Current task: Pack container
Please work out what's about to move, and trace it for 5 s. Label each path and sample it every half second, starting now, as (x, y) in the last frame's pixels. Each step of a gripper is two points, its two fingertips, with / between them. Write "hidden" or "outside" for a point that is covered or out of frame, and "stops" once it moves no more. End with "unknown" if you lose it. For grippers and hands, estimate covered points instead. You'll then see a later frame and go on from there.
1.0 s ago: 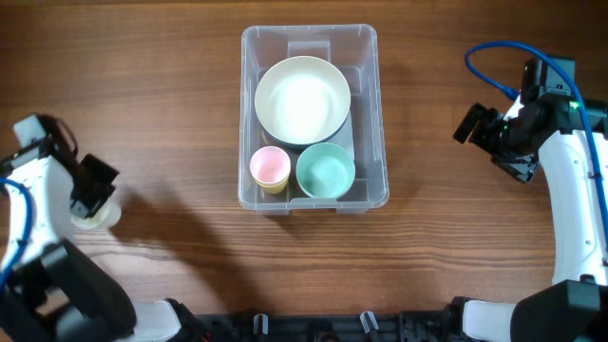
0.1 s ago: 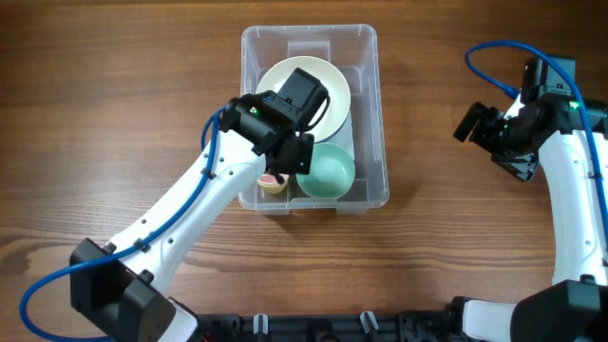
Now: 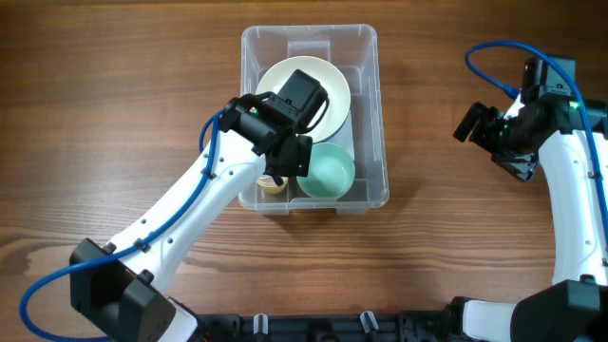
robot's left gripper: (283, 163)/(286, 164) (212, 115)/(251, 110) (137, 99)/(188, 85) (122, 199)/(181, 191) (124, 200)/(182, 193) (124, 200)/(182, 193) (124, 200)/(182, 193) (124, 200)/(182, 193) (129, 219)/(183, 210) (135, 177)/(188, 174) (144, 183)/(196, 181)
robot's right gripper: (458, 135)/(501, 162) (451, 114)/(496, 133) (424, 71)/(475, 76) (461, 167)/(517, 176) (463, 170)/(519, 180) (470, 171)/(525, 176) (441, 173)/(491, 175) stops

